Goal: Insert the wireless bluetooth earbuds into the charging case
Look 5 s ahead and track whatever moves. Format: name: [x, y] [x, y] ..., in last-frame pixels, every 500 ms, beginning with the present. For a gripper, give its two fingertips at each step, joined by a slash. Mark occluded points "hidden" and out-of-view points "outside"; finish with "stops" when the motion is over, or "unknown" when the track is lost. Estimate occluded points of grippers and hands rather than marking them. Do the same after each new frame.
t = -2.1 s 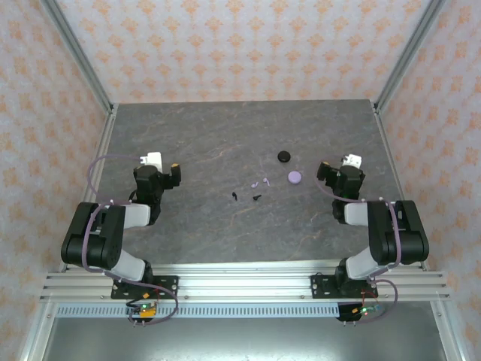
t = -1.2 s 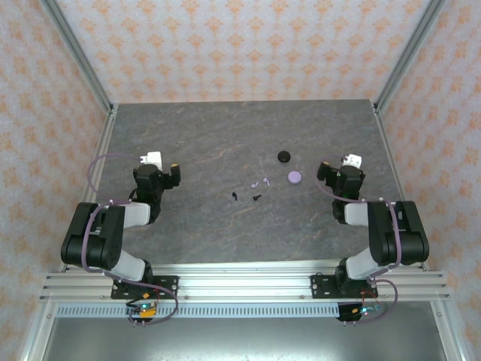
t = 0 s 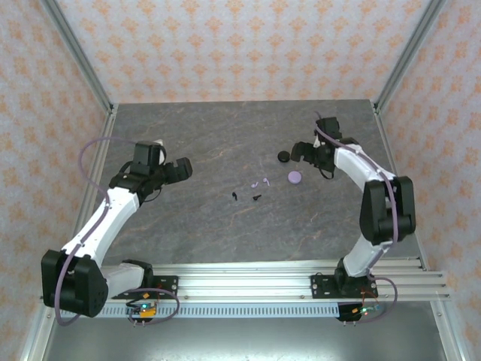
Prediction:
black round charging case: [284, 156] [284, 156] [284, 156] [276, 159] [263, 162] [254, 166] stops
robot's left gripper: [160, 173]/[186, 167] [168, 178]/[193, 172] [168, 179]/[193, 172] [168, 179]/[193, 173] [169, 180]/[195, 174] [178, 184]/[202, 178] [202, 164]/[220, 160] [230, 159]/[236, 158] [238, 163]/[243, 162] [240, 168]/[245, 167] [240, 176]/[246, 176]
robot's right gripper: [296, 156]/[319, 163] [281, 154]/[299, 156] [278, 157]/[293, 158] [278, 157]/[290, 157] [261, 162]/[271, 160] [247, 169]/[259, 165] [251, 165]/[266, 162] [266, 165]/[269, 165] [263, 168]/[265, 169] [260, 165]/[262, 165] [258, 161]/[261, 161]

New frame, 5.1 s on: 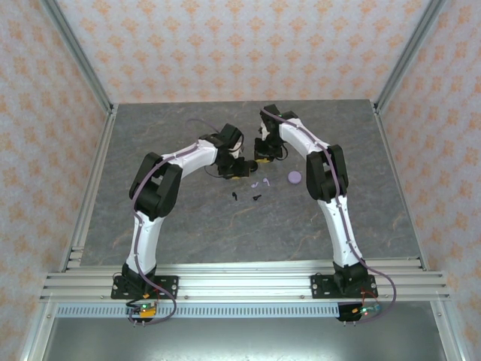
robot's left gripper: [239, 177]/[246, 176] [232, 155]/[238, 153] [238, 160]/[240, 159] [243, 160]/[247, 159] [239, 169]/[243, 169] [233, 170]/[240, 169] [229, 173]/[240, 168] [239, 173]/[249, 166] [242, 173]/[251, 167] stops
robot's right gripper: [258, 161]/[261, 161] [266, 164]/[270, 165] [258, 170]/[260, 170] [258, 172]/[259, 172] [258, 166]/[260, 166] [261, 166]/[265, 167] [257, 158]/[263, 161] [254, 162]/[259, 164] stops

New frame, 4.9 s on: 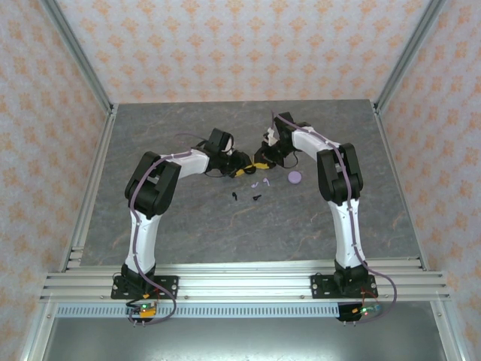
black round charging case: [250, 168] [250, 168] [251, 167] [252, 165] [253, 156] [253, 147] stops
robot's left gripper: [245, 171]/[251, 166] [246, 169]/[251, 164] [246, 169]/[251, 165] [248, 168]/[251, 165] [246, 159]/[250, 157] [248, 147]/[251, 145] [252, 149]/[255, 148] [252, 149]/[255, 148] stops
robot's right gripper: [254, 165]/[256, 167] [254, 165]/[257, 167] [254, 165]/[258, 167] [255, 165]/[260, 168] [264, 152]/[270, 157] [266, 142]/[271, 146] [260, 145]/[265, 149] [259, 146]/[263, 149] stops

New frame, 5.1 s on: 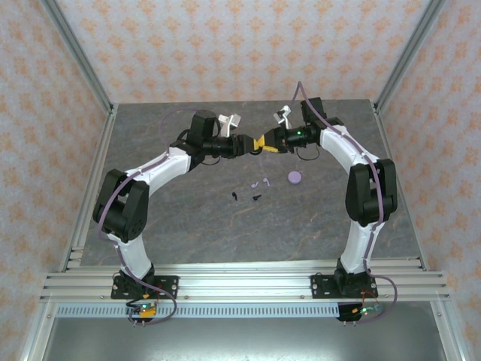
robot's left gripper: [252, 149]/[258, 147] [253, 148]/[256, 147] [249, 149]/[251, 149] [251, 148]/[253, 151] [252, 148]/[254, 151] [255, 153]/[257, 156] [252, 153]/[254, 157] [251, 154]/[253, 156] [253, 152]/[255, 154] [255, 158]/[257, 161] [255, 156]/[257, 159]
robot's right gripper: [259, 145]/[260, 147] [259, 144]/[261, 146] [265, 138]/[272, 141] [260, 145]/[270, 145] [259, 148]/[269, 147] [262, 146]/[272, 145] [271, 139]/[285, 139] [264, 149]/[275, 148] [260, 152]/[271, 150] [261, 149]/[273, 148] [262, 148]/[275, 147]

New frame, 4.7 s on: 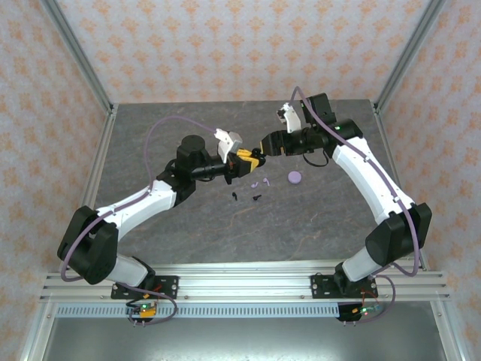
black round charging case: [257, 157] [255, 151] [253, 146] [254, 147] [254, 147] [254, 147] [254, 149] stops
robot's left gripper: [255, 157]/[257, 160] [254, 155]/[256, 158] [251, 145]/[253, 147] [252, 145]/[253, 148] [252, 146]/[254, 148] [253, 145]/[255, 149] [255, 149]/[258, 156] [256, 153]/[258, 156] [256, 153]/[257, 157] [258, 157]/[259, 161] [253, 159]/[255, 162]
robot's right gripper: [262, 149]/[275, 148] [262, 149]/[275, 147] [261, 149]/[271, 146] [259, 149]/[266, 145] [258, 147]/[262, 145] [260, 145]/[261, 144] [259, 149]/[260, 148] [259, 149]/[261, 148] [258, 150]/[264, 146] [260, 145]/[271, 141] [272, 136]/[288, 134]

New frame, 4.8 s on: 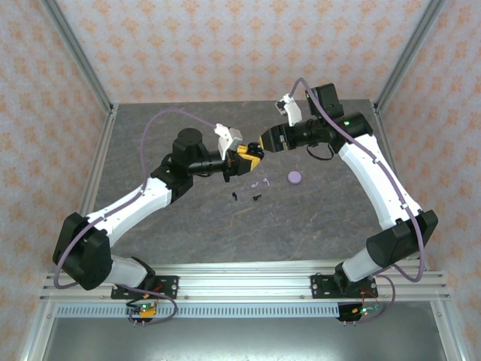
black round charging case: [255, 151] [253, 155] [250, 156] [247, 157] [247, 157] [247, 158] [246, 158] [246, 158] [244, 158] [241, 159] [240, 159]
robot's left gripper: [256, 155]/[258, 159] [255, 160]/[257, 164] [252, 159]/[254, 163] [249, 160]/[251, 164] [249, 161]/[251, 165] [249, 162]/[251, 165] [249, 162]/[251, 165] [248, 162]/[250, 166] [247, 162]/[249, 166] [243, 163]/[246, 167] [242, 162]/[244, 166]
robot's right gripper: [261, 143]/[274, 138] [277, 149]/[294, 148] [268, 178]/[277, 181] [263, 185]/[265, 185] [260, 190]/[260, 190] [260, 192]/[260, 192] [259, 195]/[259, 195] [261, 201]/[261, 201] [258, 194]/[265, 194] [251, 195]/[261, 193] [252, 196]/[260, 193]

